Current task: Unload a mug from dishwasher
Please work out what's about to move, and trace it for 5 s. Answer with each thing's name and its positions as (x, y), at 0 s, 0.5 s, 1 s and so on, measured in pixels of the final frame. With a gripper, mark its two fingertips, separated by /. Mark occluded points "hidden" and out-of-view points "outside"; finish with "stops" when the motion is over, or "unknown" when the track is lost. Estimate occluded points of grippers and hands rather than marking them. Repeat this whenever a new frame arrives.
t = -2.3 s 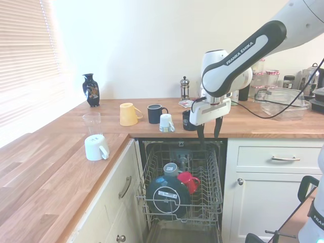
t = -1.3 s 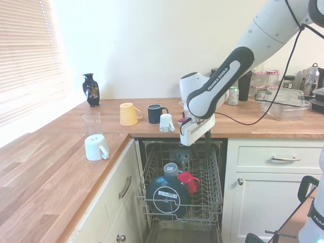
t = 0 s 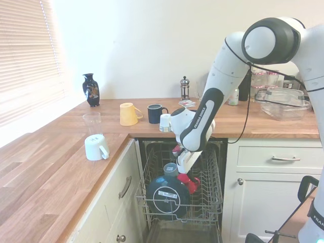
red mug: (188, 182) (188, 182) (188, 182) (188, 183) (188, 183) (188, 183) (187, 183) (187, 183) (186, 182) (184, 177) (183, 171)
robot gripper: (194, 182)/(199, 171) (194, 184)/(198, 173) (194, 185)/(196, 175) (194, 189)/(195, 178) (193, 192)/(195, 181) (193, 194)/(195, 183) (194, 193)/(195, 183) (195, 192)/(195, 184) (194, 187)/(194, 184) (194, 181)/(194, 179) (192, 175)/(192, 172)

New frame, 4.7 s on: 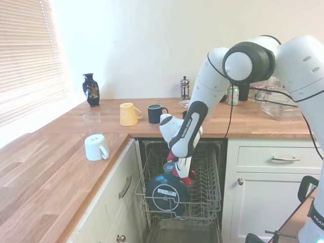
red mug: (184, 175) (182, 169) (180, 163) (182, 156) (188, 148) (194, 142) (201, 135) (207, 128) (213, 119) (218, 124) (221, 121)
robot gripper: (193, 178)/(193, 176) (191, 172)/(192, 170) (189, 166)/(190, 164) (191, 159)/(192, 157) (196, 152)/(198, 150) (203, 147)/(205, 145) (209, 142)/(212, 140) (215, 136)/(218, 134) (221, 129)/(224, 127) (225, 132)/(228, 131) (227, 131)/(230, 130)

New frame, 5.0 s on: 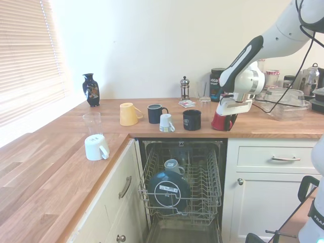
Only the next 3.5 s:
robot gripper: (227, 131)/(230, 130) (225, 129)/(228, 128) (224, 128)/(226, 127) (223, 128)/(226, 127) (220, 128)/(226, 127) (220, 128)/(229, 126) (225, 127)/(235, 125) (230, 126)/(242, 123)

